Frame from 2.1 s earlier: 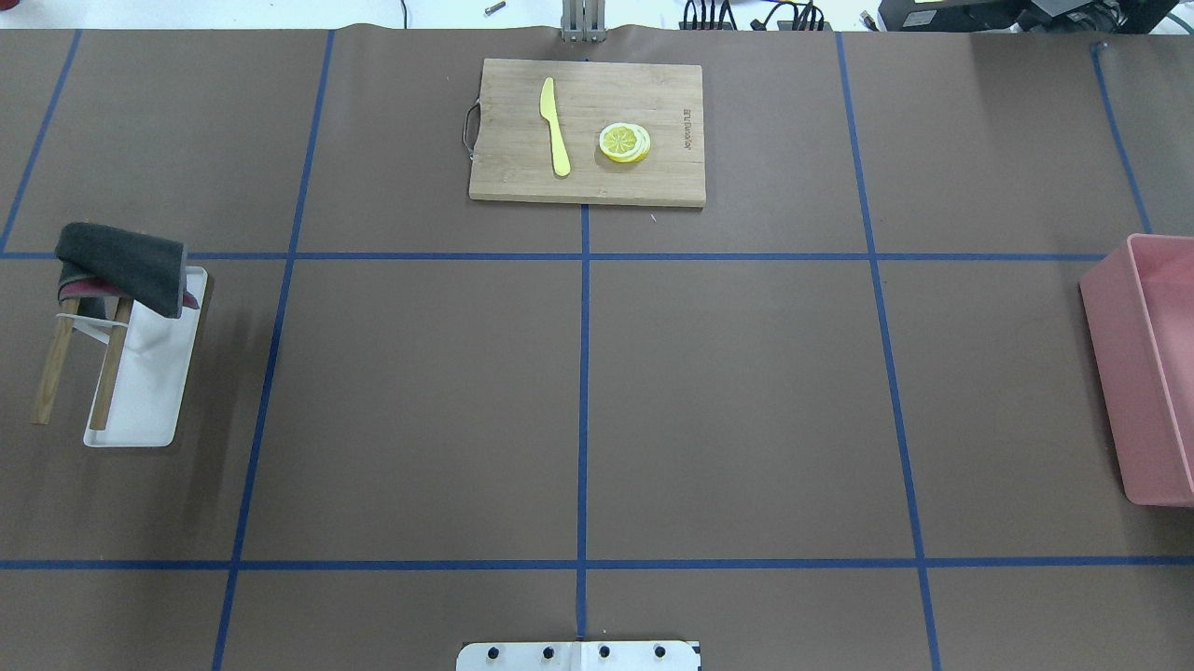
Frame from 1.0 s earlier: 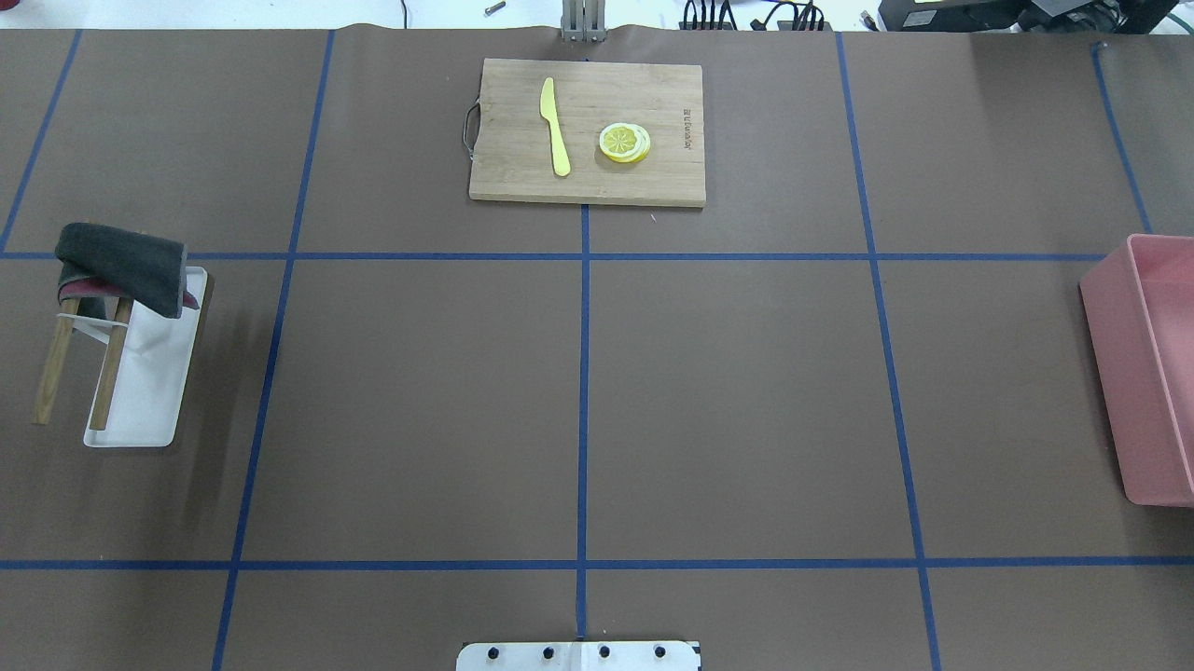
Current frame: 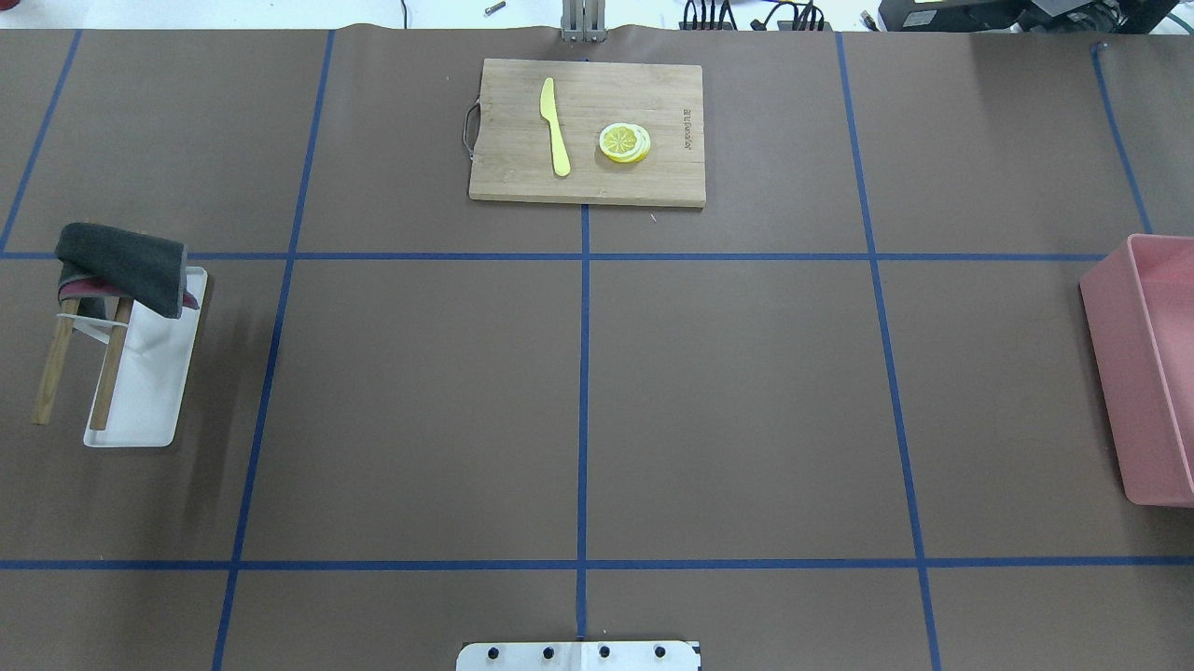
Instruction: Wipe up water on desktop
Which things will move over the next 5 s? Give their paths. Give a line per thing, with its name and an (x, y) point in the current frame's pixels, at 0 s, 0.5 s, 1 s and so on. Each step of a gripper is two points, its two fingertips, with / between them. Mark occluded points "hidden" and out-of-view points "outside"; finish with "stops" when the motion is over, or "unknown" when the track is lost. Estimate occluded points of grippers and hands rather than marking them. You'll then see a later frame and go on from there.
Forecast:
grey and pink cloth: (123, 270) (123, 270) (123, 270) (123, 270) (123, 270) (123, 270) (123, 270) (123, 271) (125, 271) (106, 247) (114, 201)
robot's left gripper: outside outside outside outside outside outside/(33, 205) (17, 239)/(86, 216) (42, 250)/(108, 232) (84, 242)/(101, 238) (76, 227)/(83, 226) (49, 167)/(55, 164)

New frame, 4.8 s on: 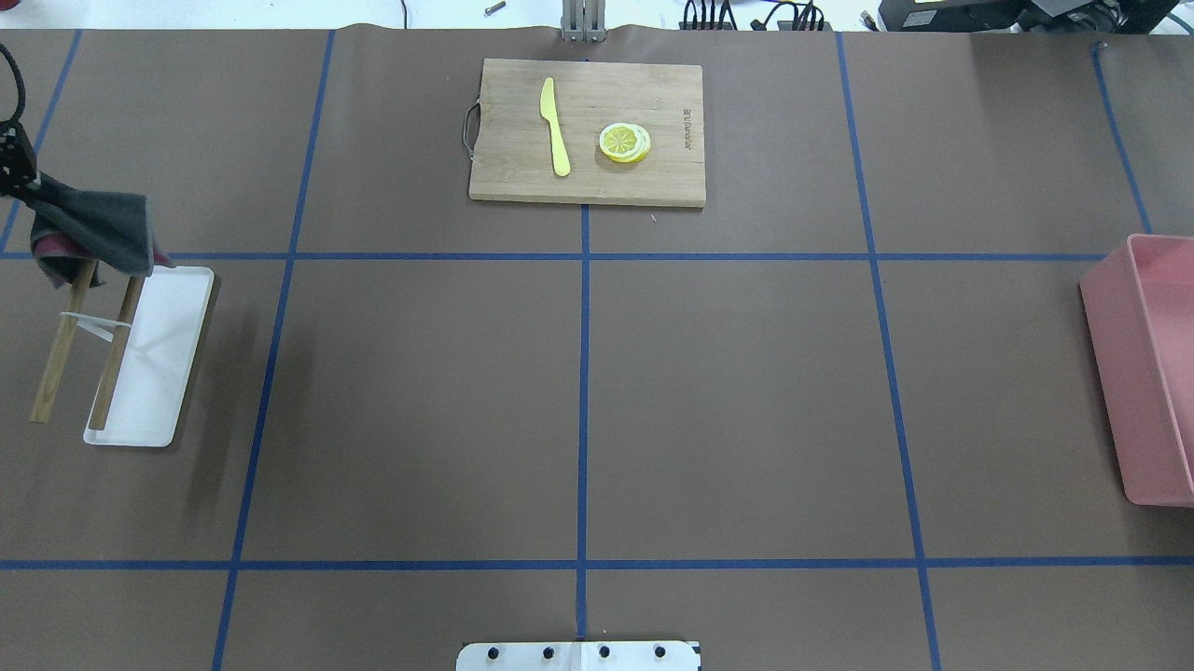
grey and pink cloth: (91, 229) (150, 158) (272, 139) (408, 189) (508, 228) (587, 256) (649, 293) (672, 301) stops
robot's left gripper: (53, 199)/(59, 197) (78, 109)/(84, 105) (220, 94)/(225, 89) (385, 158)/(390, 152) (463, 200)/(467, 194) (561, 224)/(565, 218) (629, 256)/(634, 251) (651, 264)/(657, 259) stops
robot's right gripper: outside outside (1135, 202)/(1189, 187) (1003, 191)/(1044, 158) (823, 207)/(864, 168) (692, 265)/(740, 224) (674, 287)/(723, 244) (664, 304)/(711, 259) (661, 303)/(697, 271) (663, 300)/(691, 275) (669, 295)/(683, 282)

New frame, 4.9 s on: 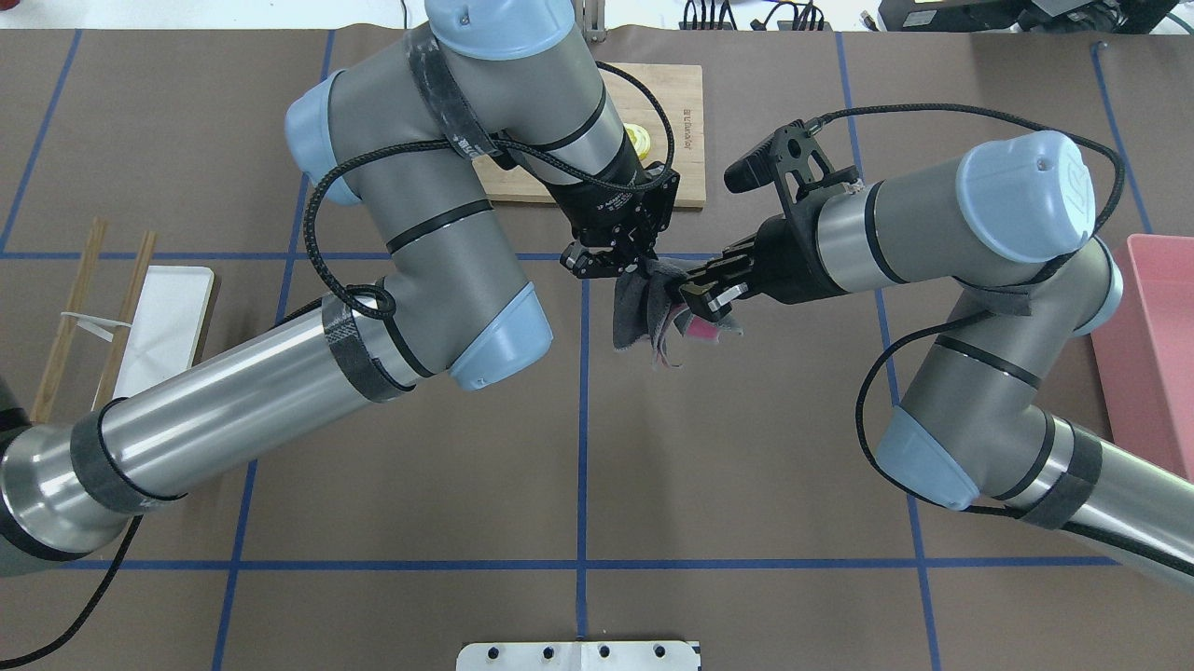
grey and pink cloth: (668, 308) (668, 306) (689, 307) (735, 303) (820, 288) (933, 274) (921, 314) (855, 361) (783, 418) (757, 443) (787, 398)
robot's left gripper: (646, 267)/(651, 261) (637, 272)/(656, 253) (596, 259)/(651, 202) (442, 177)/(503, 116) (292, 129)/(359, 78) (130, 117)/(209, 82) (31, 118)/(116, 95) (13, 114)/(101, 93) outside/(89, 88) stops
robot's right gripper: (668, 296)/(685, 281) (677, 290)/(680, 288) (689, 291)/(692, 289) (763, 289)/(766, 287) (901, 263)/(903, 261) (965, 260)/(967, 257) (923, 321)/(924, 318) (848, 366)/(850, 363) (764, 427)/(767, 425) (749, 435)/(751, 433) (787, 381)/(790, 379)

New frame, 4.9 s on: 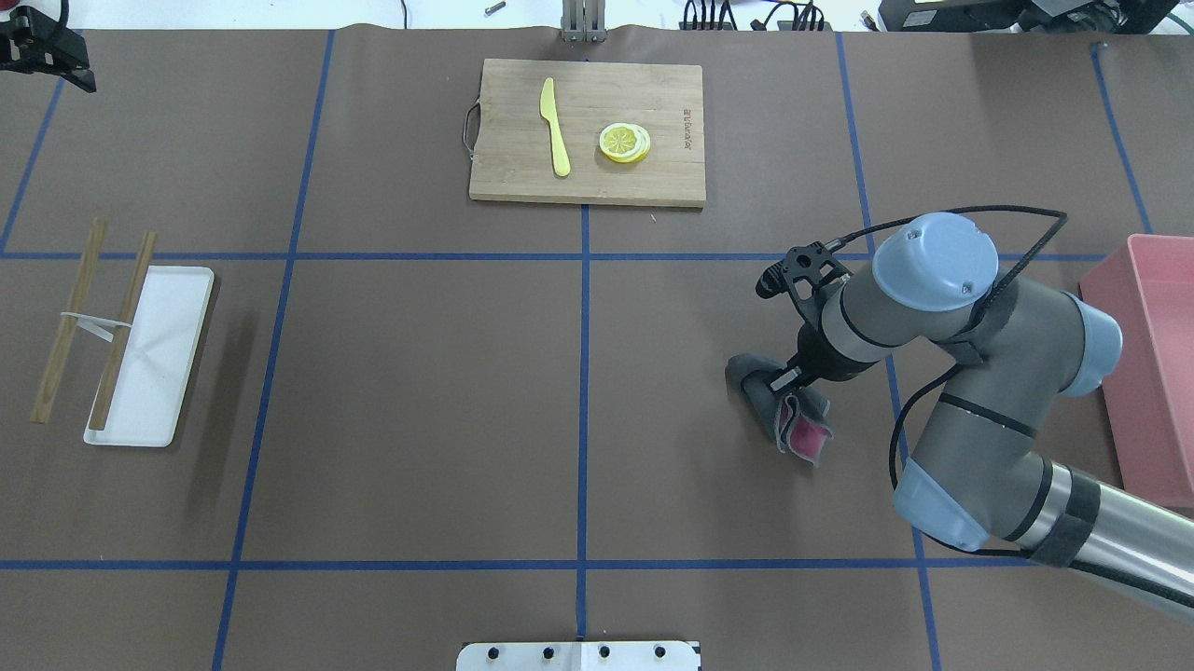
grey and pink cloth: (782, 404) (832, 352) (892, 316) (904, 342) (871, 401) (844, 434) (829, 405) (844, 332) (879, 248) (995, 154) (1131, 145)
robot's right gripper: (782, 388)/(785, 386) (832, 331)/(835, 329) (892, 297)/(895, 295) (904, 326)/(906, 324) (868, 393)/(870, 391) (831, 434)/(833, 433) (815, 401)/(818, 400) (837, 316)/(840, 315) (896, 214)/(899, 213) (1074, 89)/(1077, 88) outside

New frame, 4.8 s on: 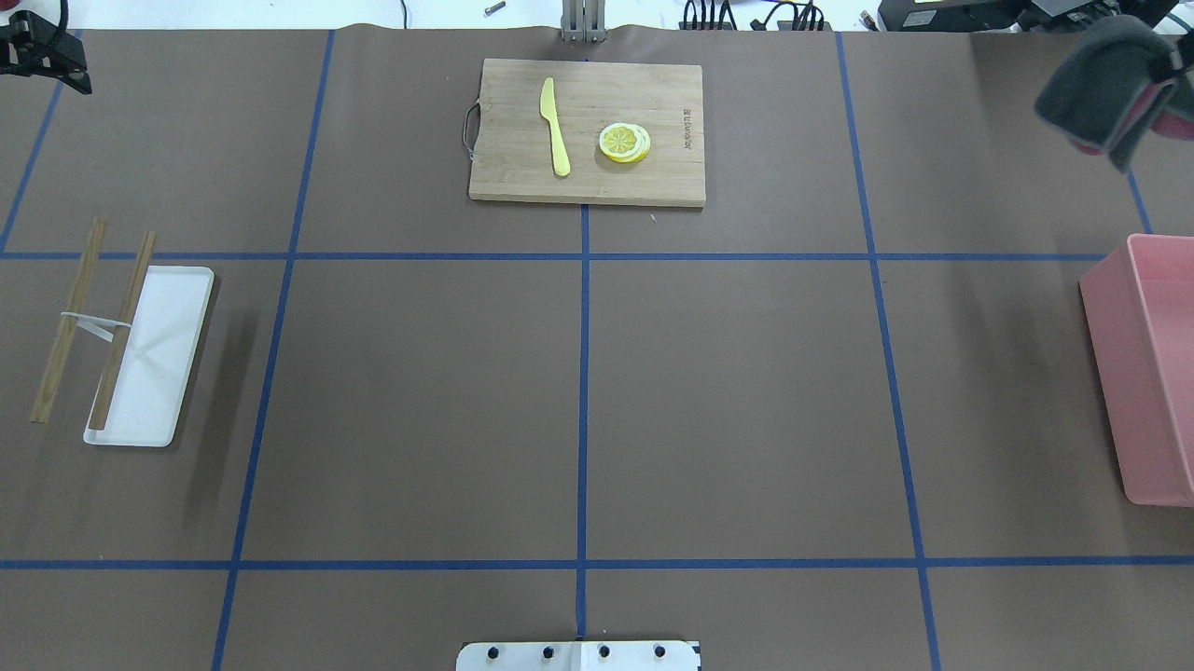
grey and pink cloth: (1114, 89) (1157, 231) (1185, 333) (1181, 341) (1177, 350) stops
robot's left gripper: outside/(83, 83) outside/(83, 81) outside/(83, 81) outside/(69, 101) outside/(1, 109) outside outside outside outside stops

